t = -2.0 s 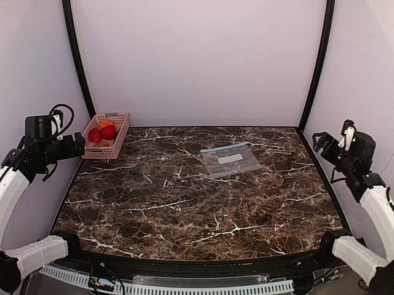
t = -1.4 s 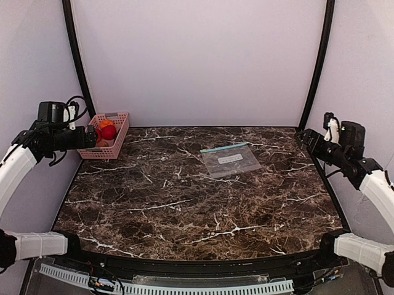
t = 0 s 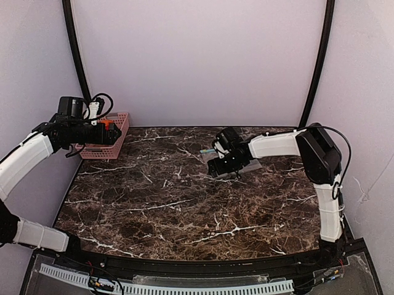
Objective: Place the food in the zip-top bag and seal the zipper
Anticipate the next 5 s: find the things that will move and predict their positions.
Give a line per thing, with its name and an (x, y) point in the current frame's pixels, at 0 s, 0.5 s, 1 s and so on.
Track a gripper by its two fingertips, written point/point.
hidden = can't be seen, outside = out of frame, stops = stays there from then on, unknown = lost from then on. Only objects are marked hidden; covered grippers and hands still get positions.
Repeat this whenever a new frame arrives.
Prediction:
clear zip-top bag with blue zipper: (230, 160) (229, 160) (228, 161) (228, 166) (229, 186) (231, 186) (229, 185) (228, 185) (224, 185) stops
left gripper: (121, 132)/(121, 136) (122, 132)/(122, 136) (122, 132)/(122, 136) (123, 132)/(123, 136) (129, 136)/(129, 140) (131, 138)/(131, 142) (132, 138)/(132, 142) (132, 138)/(132, 143) (134, 139)/(134, 143) (138, 144)/(138, 147) (156, 162)/(156, 165)
right gripper: (207, 170)/(214, 177) (206, 171)/(212, 178) (209, 175)/(213, 179) (215, 183)/(220, 186) (226, 199)/(233, 204) (246, 186)/(252, 192) (253, 186)/(257, 190) (257, 186)/(259, 188) (255, 183)/(258, 186) (252, 179)/(255, 182) (244, 172)/(248, 177)

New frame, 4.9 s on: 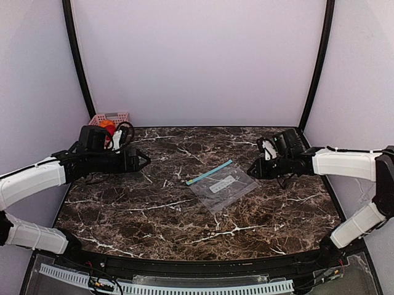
clear zip-top bag with blue zipper: (222, 184) (222, 184) (222, 184) (222, 184) (222, 184) (225, 185) (227, 185) (227, 185) (227, 185) (231, 184) (228, 172)
left gripper: (151, 159)/(151, 162) (178, 173)/(178, 176) (185, 177)/(184, 180) (190, 177)/(187, 182) (194, 176)/(187, 184) (198, 178)/(190, 186) (204, 178)/(196, 185) (205, 178)/(200, 183) (201, 181)/(200, 184) (202, 178)/(202, 180) (205, 165)/(205, 167)
right gripper: (247, 171)/(251, 176) (231, 176)/(239, 181) (226, 180)/(235, 185) (223, 183)/(233, 188) (222, 185)/(231, 190) (221, 186)/(230, 190) (220, 186)/(229, 191) (220, 186)/(229, 191) (220, 186)/(229, 191) (222, 182)/(232, 187) (234, 166)/(239, 171)

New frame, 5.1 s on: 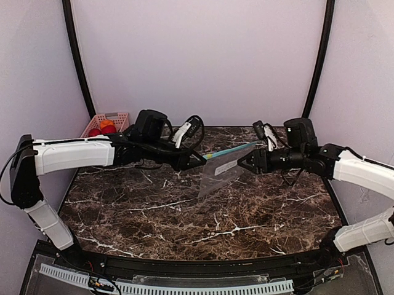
clear zip-top bag with blue zipper: (227, 167) (233, 205) (234, 219) (232, 217) (233, 218) (236, 222) stops
left gripper: (206, 160)/(206, 163) (207, 189)/(206, 192) (202, 199)/(201, 202) (202, 200)/(201, 203) (203, 200)/(202, 203) (203, 201)/(202, 204) (205, 201)/(203, 205) (207, 201)/(205, 205) stops
right gripper: (238, 161)/(241, 165) (228, 166)/(231, 171) (217, 182)/(217, 188) (211, 188)/(212, 194) (210, 194)/(210, 199) stops

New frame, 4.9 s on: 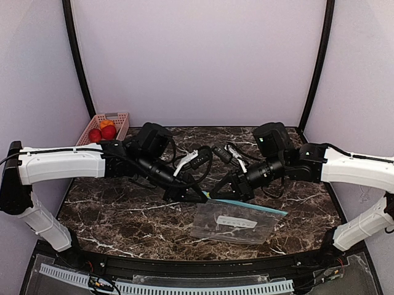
clear zip-top bag with blue zipper: (236, 221) (236, 219) (234, 217) (230, 217) (224, 216) (219, 215) (216, 213) (211, 209) (206, 204) (200, 199) (195, 194)
left gripper: (207, 199)/(206, 202) (206, 197)/(204, 200) (203, 194)/(202, 197) (202, 191)/(200, 194) (199, 186)/(198, 189) (196, 181)/(195, 184) (193, 177)/(192, 180) (189, 173)/(188, 176) (185, 169)/(183, 172) (179, 164)/(178, 167) (175, 160)/(174, 163)

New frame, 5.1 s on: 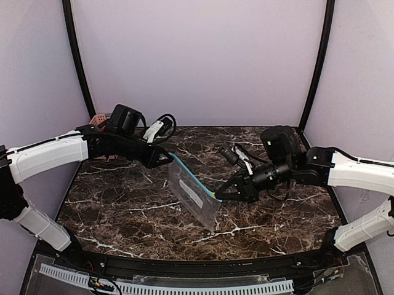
clear zip-top bag with blue zipper: (193, 192) (202, 192) (214, 198) (213, 205) (210, 208) (209, 208) (207, 208) (202, 209) (209, 208) stops
left gripper: (174, 159)/(172, 162) (178, 164)/(176, 167) (184, 179)/(182, 182) (184, 188)/(183, 191) stops
right gripper: (215, 195)/(216, 198) (220, 188)/(217, 197) (221, 183)/(220, 192) (215, 188)/(217, 193) (210, 196)/(213, 200) (211, 199)/(213, 203) (210, 201)/(212, 205) (208, 206)/(210, 210) (208, 200)/(211, 204) stops

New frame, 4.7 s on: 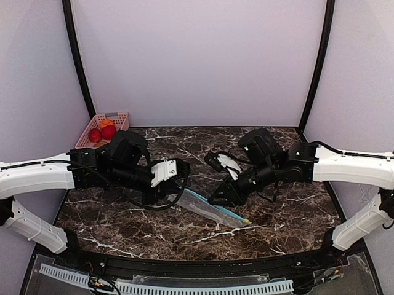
clear zip-top bag with blue zipper: (209, 208) (207, 206) (207, 204) (219, 183) (213, 174) (207, 176) (203, 178) (201, 176) (196, 177) (195, 178) (198, 182)
left gripper: (182, 189)/(181, 192) (182, 189)/(181, 192) (183, 185)/(179, 193) (181, 164)/(180, 168) (196, 158)/(195, 162) (199, 161)/(199, 165) (200, 165)/(199, 168) (193, 169)/(193, 172) (184, 176)/(183, 179) (182, 176)/(181, 179) (190, 175)/(190, 178)
right gripper: (208, 200)/(211, 204) (208, 201)/(211, 204) (209, 199)/(211, 202) (221, 176)/(223, 179) (213, 167)/(214, 171) (206, 169)/(207, 172) (200, 170)/(202, 173) (197, 168)/(198, 171) (197, 168)/(198, 171) (200, 169)/(201, 172) (196, 173)/(197, 177)

